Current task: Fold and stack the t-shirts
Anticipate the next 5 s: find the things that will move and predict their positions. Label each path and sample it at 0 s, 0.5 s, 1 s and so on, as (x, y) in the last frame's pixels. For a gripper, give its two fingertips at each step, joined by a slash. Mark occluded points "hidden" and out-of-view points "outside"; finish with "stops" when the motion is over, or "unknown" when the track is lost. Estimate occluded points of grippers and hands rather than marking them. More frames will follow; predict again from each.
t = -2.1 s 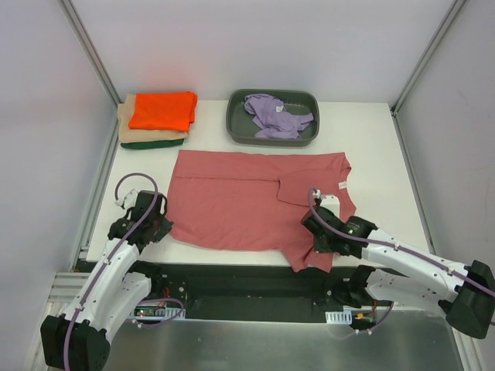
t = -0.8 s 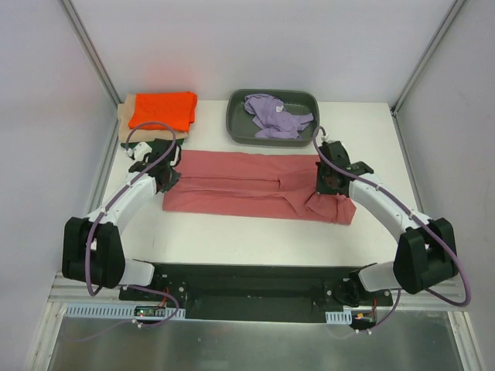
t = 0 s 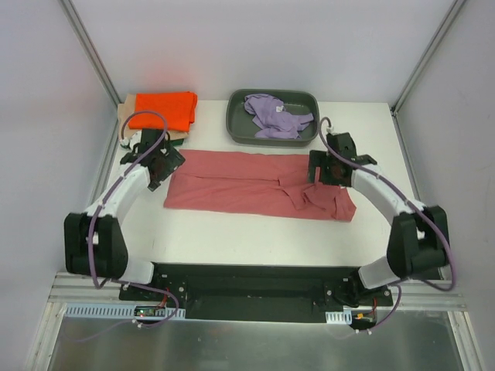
dusty red t-shirt: (260, 185) (260, 185) (260, 185) (260, 185) (260, 185) (260, 185) (260, 185) (259, 185) (258, 185) (259, 185) (273, 189)
robot's left gripper: (160, 182)/(180, 164) (184, 206)/(205, 192) (184, 207)/(204, 193) (183, 207)/(204, 193) (183, 207)/(203, 193) (183, 207)/(203, 193) (180, 208)/(201, 194) (179, 208)/(200, 194) (178, 208)/(200, 195) (191, 183)/(212, 173) (206, 210)/(229, 203)
robot's right gripper: (310, 180)/(334, 182) (289, 206)/(311, 206) (300, 162)/(323, 162) (309, 172)/(333, 173) (294, 190)/(315, 195) (278, 148)/(298, 152) (284, 176)/(306, 177) (308, 161)/(331, 162) (302, 172)/(325, 176) (288, 201)/(309, 207) (309, 184)/(328, 196)

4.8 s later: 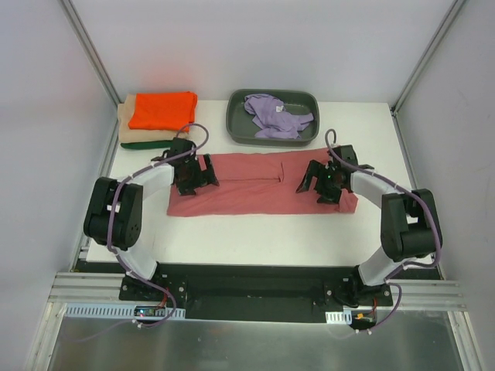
dusty red t-shirt: (263, 183) (284, 195) (293, 196) (293, 196) (293, 195) (294, 192) (295, 189) (295, 188) (293, 191) (283, 197) (284, 197)
robot's left gripper: (197, 193)/(219, 185) (230, 237)/(253, 235) (249, 245)/(273, 247) (204, 227)/(228, 220) (209, 227)/(226, 223) (219, 225)/(219, 225) (215, 207)/(215, 206) (216, 207)/(216, 207) (211, 211)/(212, 211) (185, 214)/(186, 213) (227, 184)/(227, 184)
robot's right gripper: (298, 191)/(318, 200) (323, 166)/(341, 180) (331, 155)/(352, 166) (280, 219)/(303, 215) (269, 223)/(292, 216) (244, 276)/(259, 254) (235, 273)/(248, 249) (239, 267)/(247, 251) (242, 263)/(243, 262) (219, 275)/(219, 274) (252, 250)/(253, 249)

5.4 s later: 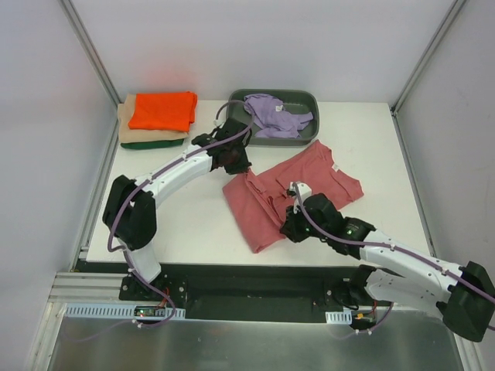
dusty red t-shirt: (291, 194) (291, 194) (291, 194) (292, 194) (292, 194) (292, 194) (292, 194) (292, 194) (278, 201) (254, 220) (254, 225)
robot's left gripper: (246, 170)/(246, 170) (258, 170)/(260, 169) (250, 171)/(275, 168) (220, 184)/(244, 179) (226, 198)/(239, 194) (231, 196)/(237, 194) (234, 195)/(234, 195) (233, 195)/(234, 195) (217, 203)/(218, 203) (186, 204)/(187, 203) (205, 188)/(205, 188)
robot's right gripper: (281, 230)/(281, 230) (295, 227)/(297, 226) (297, 226)/(321, 224) (274, 225)/(293, 221) (243, 255)/(259, 236) (251, 258)/(265, 239) (251, 258)/(261, 239) (253, 250)/(259, 240) (244, 256)/(245, 256) (204, 267)/(204, 267) (242, 246)/(242, 246)

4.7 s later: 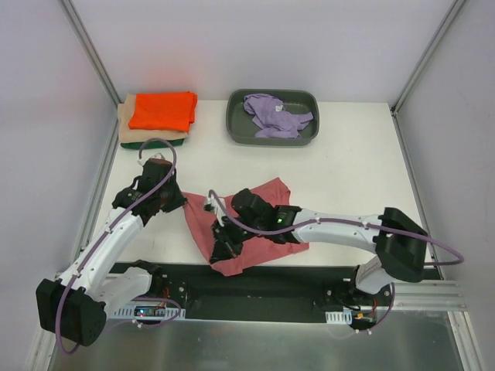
dusty red t-shirt: (246, 226) (257, 223) (262, 219) (266, 220) (269, 220) (271, 221) (272, 221) (272, 221) (273, 221) (278, 220) (281, 220)
robot's left gripper: (184, 200)/(185, 200) (219, 182)/(219, 182) (251, 173)/(251, 173) (271, 176)/(271, 176) (272, 177)/(273, 177) (284, 184)/(286, 184) (276, 180)/(300, 183) (220, 183)/(245, 180) (212, 192)/(236, 188) (254, 187)/(275, 185) (252, 200)/(273, 198)
robot's right gripper: (210, 261)/(210, 261) (257, 242)/(257, 242) (289, 232)/(290, 232) (294, 238)/(294, 238) (291, 239)/(291, 239) (297, 247)/(300, 247) (302, 237)/(325, 238) (267, 196)/(286, 195) (274, 187)/(294, 192) (277, 186)/(296, 190) (279, 184)/(298, 189)

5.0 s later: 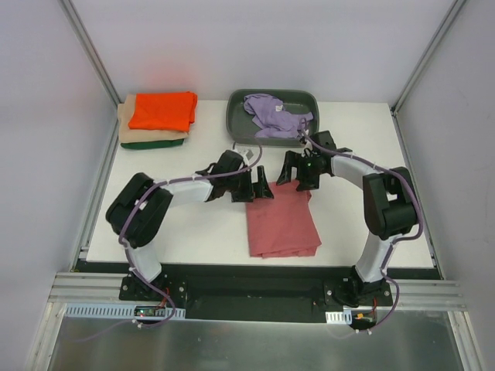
dusty red t-shirt: (282, 220) (283, 210) (261, 197) (260, 196) (260, 196) (260, 196) (256, 194) (242, 191) (206, 149) (189, 114) (184, 93)
robot's left gripper: (251, 202)/(272, 199) (252, 228)/(275, 226) (264, 233)/(286, 231) (253, 224)/(274, 227) (206, 200)/(230, 194) (219, 200)/(237, 195) (235, 199)/(241, 198) (217, 187)/(219, 187) (189, 133)/(190, 134) (178, 96)/(179, 96) (178, 80)/(179, 81)
robot's right gripper: (279, 184)/(298, 189) (251, 178)/(270, 178) (214, 183)/(231, 178) (246, 145)/(267, 139) (293, 200)/(316, 195) (299, 203)/(324, 200) (301, 204)/(325, 201) (305, 203)/(329, 200) (308, 202)/(333, 198) (314, 203)/(340, 201) (317, 202)/(343, 200)

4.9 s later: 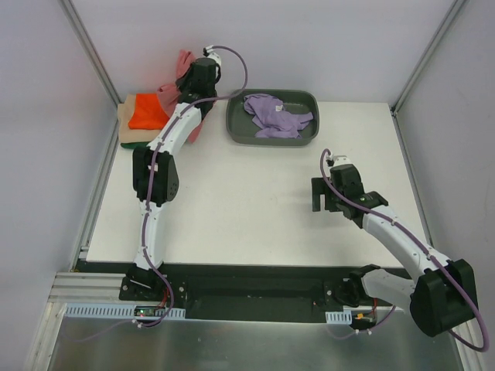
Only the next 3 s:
dusty red t-shirt: (184, 97) (183, 82) (174, 87) (165, 95) (158, 101) (155, 104) (155, 104)
robot's left gripper: (178, 81)/(179, 82) (173, 67)/(174, 68) (157, 72)/(159, 73) (139, 81)/(141, 82) (126, 88)/(148, 95) (122, 85)/(150, 86) (180, 143)/(208, 142)
robot's right gripper: (316, 202)/(342, 200) (318, 201)/(344, 200) (320, 203)/(346, 202) (328, 200)/(355, 201) (332, 199)/(359, 200) (336, 194)/(364, 197) (333, 199)/(361, 203)

